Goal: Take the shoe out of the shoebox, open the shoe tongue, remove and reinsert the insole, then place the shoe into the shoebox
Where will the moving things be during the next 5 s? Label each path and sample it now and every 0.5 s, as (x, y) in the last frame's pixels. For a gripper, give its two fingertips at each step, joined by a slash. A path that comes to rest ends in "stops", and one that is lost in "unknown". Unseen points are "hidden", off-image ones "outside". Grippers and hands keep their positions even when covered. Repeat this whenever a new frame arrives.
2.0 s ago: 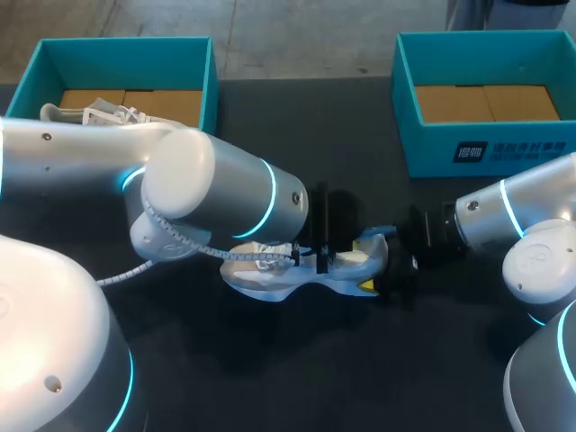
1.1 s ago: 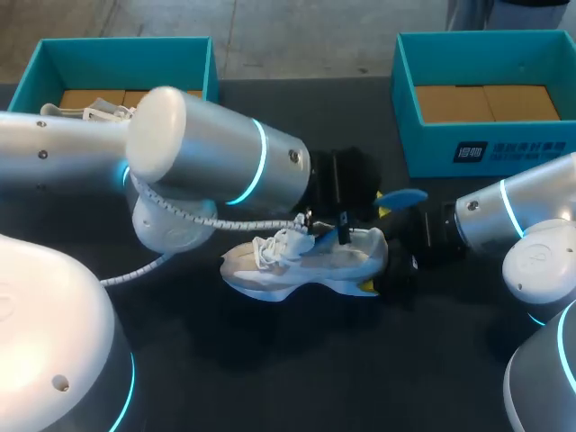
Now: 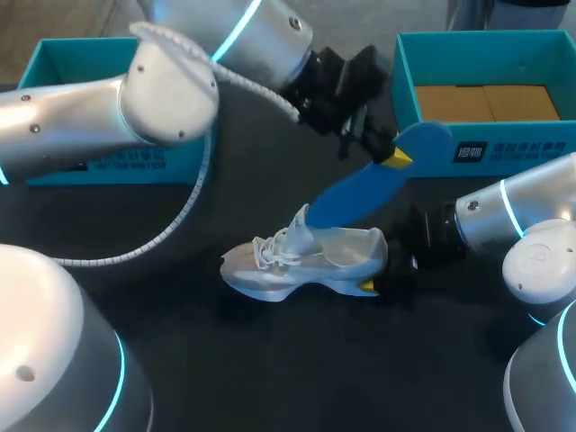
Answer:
blue and black insole: (377, 178) (379, 150) (374, 147) (369, 143) (360, 155) (351, 150) (346, 129) (354, 131) (350, 146) stops
robot's left gripper: (407, 160)/(407, 163) (410, 130)/(409, 133) (398, 116)/(397, 118) (396, 118)/(395, 120) (381, 116)/(380, 117) (362, 102)/(362, 102) (350, 72)/(350, 71) (360, 69)/(359, 68) (357, 84)/(356, 83) stops

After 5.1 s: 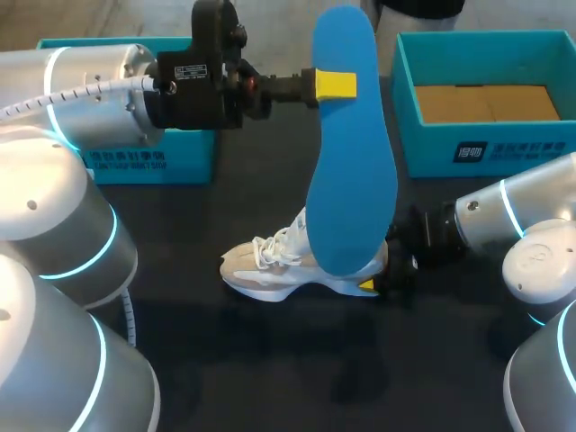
robot's right gripper: (360, 286)/(360, 252) (360, 286)/(360, 252) (365, 283)/(368, 247) (370, 277)/(374, 240) (371, 272)/(378, 235) (369, 264)/(376, 225) (358, 264)/(364, 223) (356, 262)/(362, 221) (356, 262)/(362, 222) (354, 253)/(359, 212) (340, 246)/(341, 207)

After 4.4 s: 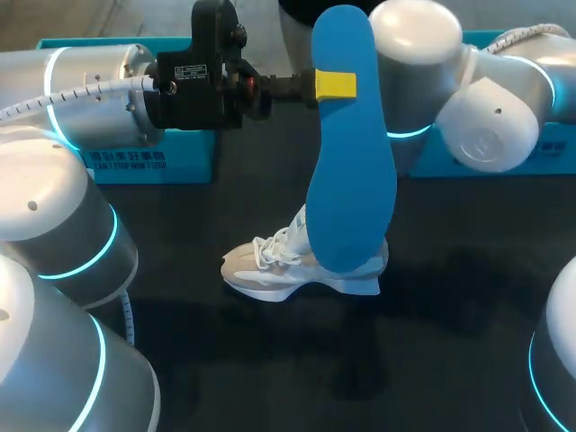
white and beige sneaker: (304, 264) (304, 264) (304, 264) (304, 255) (303, 245) (295, 227) (297, 222) (301, 225) (305, 232) (308, 237) (310, 240)
robot's right gripper: (355, 257)/(360, 216) (345, 245)/(346, 206) (331, 252)/(333, 221) (328, 244)/(329, 241) (330, 240)/(330, 239) (322, 222)/(323, 221) (321, 219)/(323, 219) (320, 236)/(322, 235) (322, 241)/(323, 241) (329, 246)/(331, 246) (323, 251)/(331, 251)

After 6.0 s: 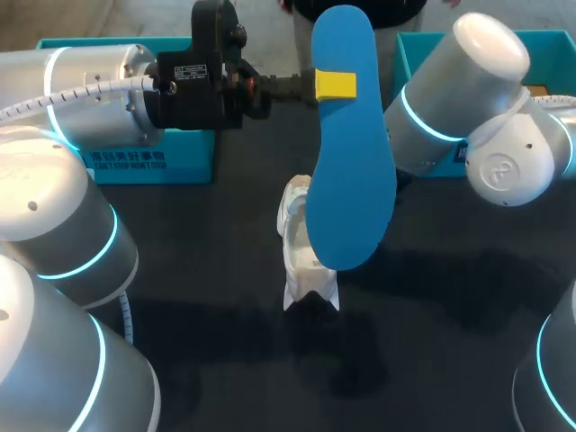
blue and black insole: (350, 144) (350, 144) (350, 144) (350, 144) (350, 144) (350, 144) (350, 144) (340, 136) (326, 121) (317, 117) (316, 129)
robot's left gripper: (356, 85)/(356, 84) (356, 85)/(356, 84) (356, 85)/(356, 84) (356, 85)/(356, 84) (356, 85)/(356, 84) (356, 85)/(356, 84) (356, 85)/(356, 84) (345, 96)/(345, 97) (323, 98)/(322, 101) (321, 102)/(321, 105) (323, 112)/(322, 116)
robot's right gripper: (311, 228)/(351, 227) (312, 204)/(349, 211) (334, 189)/(360, 200) (347, 150)/(364, 171) (371, 124)/(378, 155) (365, 124)/(369, 158) stops

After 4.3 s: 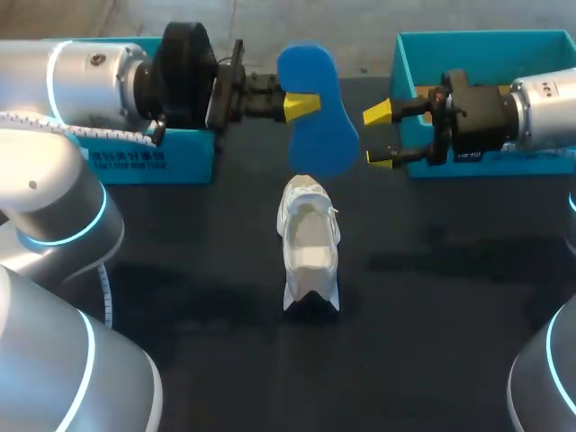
blue and black insole: (318, 112) (317, 124) (314, 137) (306, 145) (310, 142) (318, 154) (329, 160) (330, 161) (328, 160) (329, 159) (334, 161)
robot's left gripper: (320, 96)/(320, 99) (321, 103)/(320, 107) (313, 137)/(313, 141) (305, 154)/(304, 157) (314, 166)/(314, 168) (328, 173)/(328, 175) (340, 176)/(339, 178) (340, 179)/(339, 180) (332, 180)/(332, 181) (329, 178)/(328, 179) (337, 178)/(337, 179)
robot's right gripper: (364, 122)/(367, 156) (364, 122)/(367, 156) (363, 121)/(367, 156) (363, 121)/(367, 156) (363, 121)/(366, 155) (351, 120)/(355, 155) (342, 120)/(345, 150) (342, 123)/(346, 155) (347, 129)/(351, 161) (343, 137)/(346, 163) (337, 142)/(339, 160)

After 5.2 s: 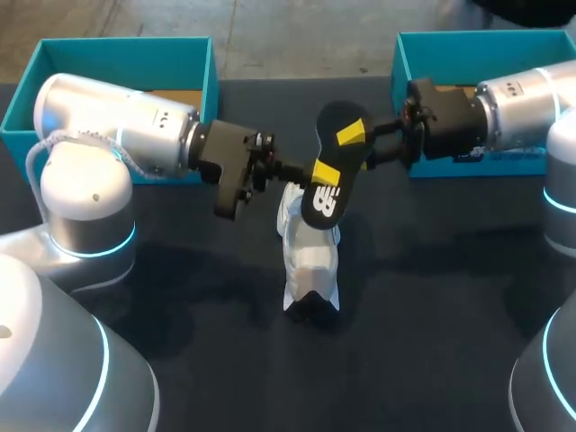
blue and black insole: (336, 163) (336, 157) (340, 160) (340, 163) (338, 166) (336, 171) (335, 171) (335, 171) (336, 172) (340, 172) (345, 172)
robot's left gripper: (338, 180)/(337, 181) (334, 184)/(333, 186) (328, 179)/(321, 195) (313, 146)/(286, 181) (314, 122)/(273, 156) (319, 96)/(266, 121) (334, 88)/(273, 99) (349, 85)/(285, 90) (355, 85)/(290, 85) (363, 81)/(298, 84) (355, 86)/(293, 95)
robot's right gripper: (338, 142)/(340, 159) (343, 149)/(343, 152) (345, 152)/(346, 154) (346, 156)/(346, 158) (343, 159)/(343, 160) (341, 164)/(341, 165) (340, 164)/(340, 165) (340, 164)/(341, 165) (342, 164)/(342, 165) (343, 164)/(343, 165) (349, 163)/(349, 164)

